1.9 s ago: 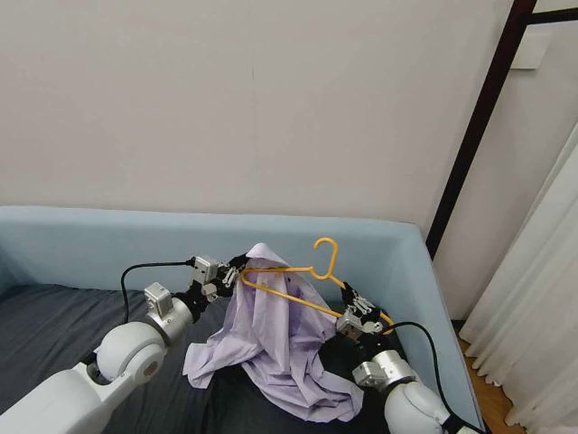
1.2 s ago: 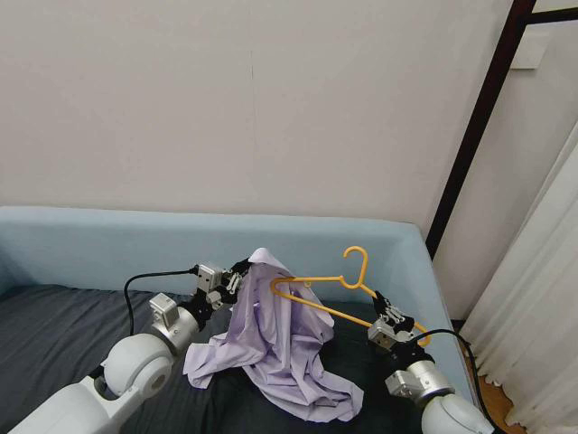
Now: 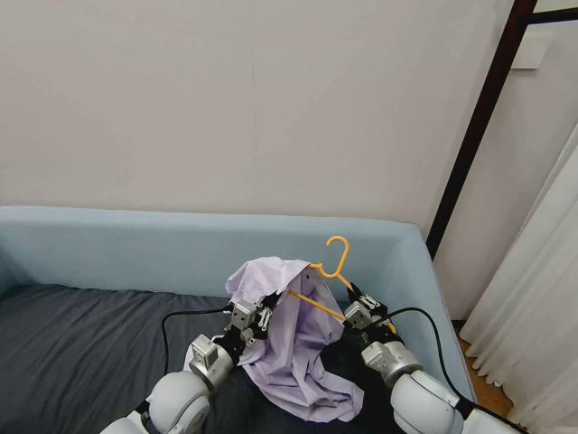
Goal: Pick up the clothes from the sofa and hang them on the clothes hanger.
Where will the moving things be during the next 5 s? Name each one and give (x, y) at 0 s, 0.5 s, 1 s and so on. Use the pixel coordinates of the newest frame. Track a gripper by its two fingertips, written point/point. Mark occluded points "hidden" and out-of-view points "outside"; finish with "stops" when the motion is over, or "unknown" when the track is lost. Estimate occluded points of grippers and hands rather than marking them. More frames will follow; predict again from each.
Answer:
lavender shirt: (280, 339) (280, 337) (279, 335) (278, 327) (279, 335) (278, 331) stops
orange clothes hanger: (326, 288) (324, 286) (318, 283) (316, 277) (316, 280) (315, 277) (315, 266) (310, 264) stops
robot's left gripper: (278, 293)/(278, 293) (299, 291)/(299, 291) (298, 313)/(298, 313) (288, 311)/(289, 311) (306, 304)/(306, 304) (298, 308)/(298, 309) (266, 292)/(284, 302) (229, 239)/(249, 272) (257, 235)/(256, 269) (276, 237)/(268, 265) (290, 249)/(286, 265)
robot's right gripper: (350, 286)/(349, 288) (348, 283)/(347, 284) (345, 284)/(343, 285) (343, 275)/(342, 276) (343, 279)/(342, 280) (337, 279)/(336, 280) (347, 262)/(345, 263) (340, 259)/(339, 260) stops

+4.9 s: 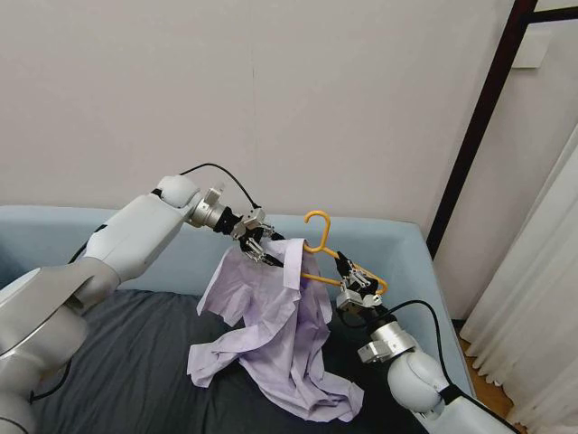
lavender shirt: (276, 329) (276, 330) (275, 328) (275, 325) (274, 323) (273, 324) (272, 324) (276, 324) (283, 322) (294, 315) (297, 303)
orange clothes hanger: (309, 259) (312, 258) (307, 247) (303, 235) (299, 224) (299, 227) (298, 229) (299, 230) (299, 230) (295, 227) (295, 222)
robot's left gripper: (288, 246)/(282, 264) (290, 257)/(289, 261) (286, 257)/(286, 258) (280, 244)/(280, 244) (274, 235)/(274, 235) (275, 238)/(275, 239) (276, 240)/(276, 240) (274, 240)/(274, 241) (277, 241)/(277, 242) (271, 239)/(271, 239) (268, 234)/(268, 234)
robot's right gripper: (339, 256)/(338, 257) (343, 254)/(342, 255) (352, 247)/(341, 256) (338, 269)/(308, 291) (336, 309)/(309, 320) (320, 309)/(293, 320) (315, 307)/(303, 311) (315, 309)/(315, 309) (350, 276)/(350, 276) (381, 239)/(381, 239) (393, 217)/(393, 217)

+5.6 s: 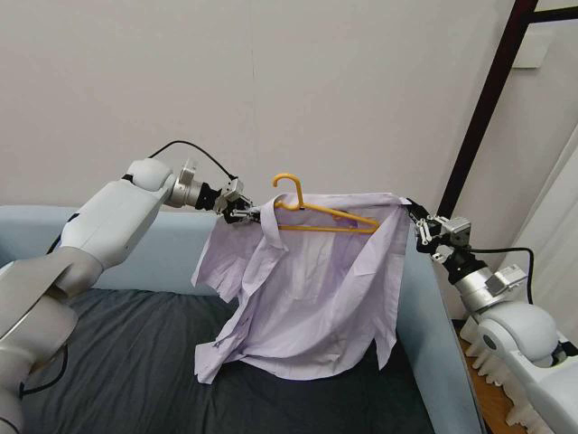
lavender shirt: (303, 284) (311, 278) (330, 296) (338, 294) (347, 292) (346, 289) (338, 285) (328, 295) (337, 319) (348, 329) (353, 328)
orange clothes hanger: (297, 211) (312, 199) (339, 211) (341, 212) (344, 214) (342, 206) (336, 199) (327, 220) (328, 256) (337, 270) (342, 270)
robot's left gripper: (271, 219)/(270, 220) (282, 205)/(282, 205) (311, 224)/(311, 225) (321, 228)/(321, 229) (314, 228)/(314, 228) (314, 221)/(314, 222) (303, 208)/(303, 208) (297, 222)/(297, 223) (300, 258)/(300, 258) (310, 271)/(309, 272) (312, 275)/(312, 276)
robot's right gripper: (408, 202)/(408, 202) (400, 197)/(399, 197) (380, 206)/(380, 206) (365, 241)/(365, 241) (351, 264)/(351, 264) (350, 270)/(349, 271) (353, 280)/(342, 302) (393, 243)/(379, 279) (405, 257)/(393, 287) (401, 278)/(393, 309) (391, 290)/(387, 306)

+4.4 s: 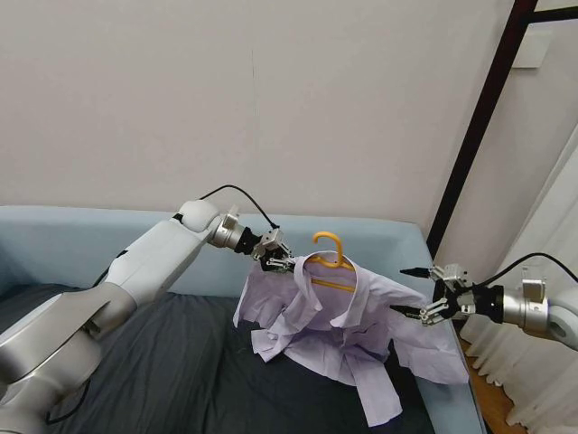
lavender shirt: (347, 328) (352, 331) (354, 318) (356, 305) (358, 293) (359, 287) (360, 280) (359, 276) (348, 265) (339, 255) (335, 252)
orange clothes hanger: (336, 269) (341, 274) (345, 254) (349, 235) (354, 217) (362, 207) (371, 197) (366, 190) (346, 174) (336, 161) (333, 157)
robot's left gripper: (307, 271)/(307, 272) (312, 274)/(312, 275) (315, 274)/(315, 275) (314, 259)/(311, 268) (276, 187)/(280, 211) (248, 203)/(260, 229) (271, 244)/(295, 257) (285, 277)/(313, 284) (291, 286)/(318, 289) (303, 281)/(323, 286) (301, 270)/(314, 273)
robot's right gripper: (403, 271)/(393, 301) (392, 288)/(387, 307) (389, 297)/(389, 299) (387, 289)/(386, 292) (404, 232)/(403, 234) (406, 221)/(404, 222) (404, 217)/(402, 218) (389, 225)/(387, 225) (369, 203)/(367, 203) (361, 187)/(359, 188) (363, 184)/(361, 184)

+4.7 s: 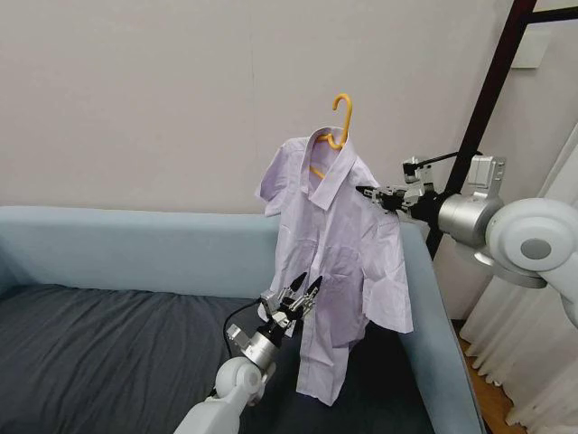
lavender shirt: (336, 253) (334, 251) (333, 249) (332, 248) (332, 247) (341, 247) (352, 247) (364, 247) (349, 185) (379, 149) (430, 140)
orange clothes hanger: (334, 158) (333, 157) (331, 156) (331, 154) (331, 153) (343, 150) (358, 148) (373, 145) (355, 87) (403, 33) (452, 6)
robot's left gripper: (305, 276)/(319, 279) (297, 269)/(309, 275) (295, 266)/(305, 274) (312, 268)/(319, 278) (309, 269)/(310, 270) (298, 240)/(298, 240) (299, 259)/(300, 260) (270, 284)/(283, 294) (241, 293)/(261, 309) (239, 290)/(259, 308) (239, 288)/(260, 306)
robot's right gripper: (363, 187)/(360, 187) (363, 184)/(360, 184) (361, 185)/(359, 185) (358, 184)/(356, 184) (362, 182)/(359, 183) (373, 179)/(370, 179) (377, 177)/(375, 177) (399, 170)/(397, 170) (377, 118)/(374, 118) (430, 59)/(427, 59) (476, 24)/(471, 24)

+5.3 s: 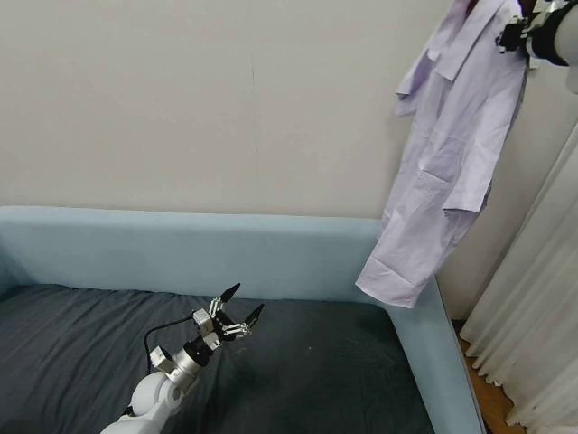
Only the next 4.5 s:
lavender shirt: (450, 147) (479, 176) (486, 176) (482, 176) (480, 175) (477, 176) (474, 178) (477, 175) (480, 171) (483, 168)
orange clothes hanger: (486, 12) (528, 45) (537, 58) (536, 54) (533, 49) (528, 57) (524, 66) (523, 69) (523, 71) (522, 74)
robot's left gripper: (239, 286)/(260, 305) (241, 286)/(262, 305) (223, 287)/(245, 305) (218, 284)/(240, 302) (213, 285)/(234, 302) (212, 283)/(233, 300) (215, 286)/(235, 302) (214, 288)/(235, 304) (196, 295)/(220, 306) (184, 308)/(220, 306)
robot's right gripper: (507, 33)/(502, 33) (550, 67)/(545, 67) (552, 67)/(547, 67) (546, 66)/(541, 66) (530, 63)/(526, 62) (530, 70)/(526, 70) (521, 86)/(517, 86) (519, 80)/(501, 77) (455, 103)/(422, 99) (439, 248)/(402, 252)

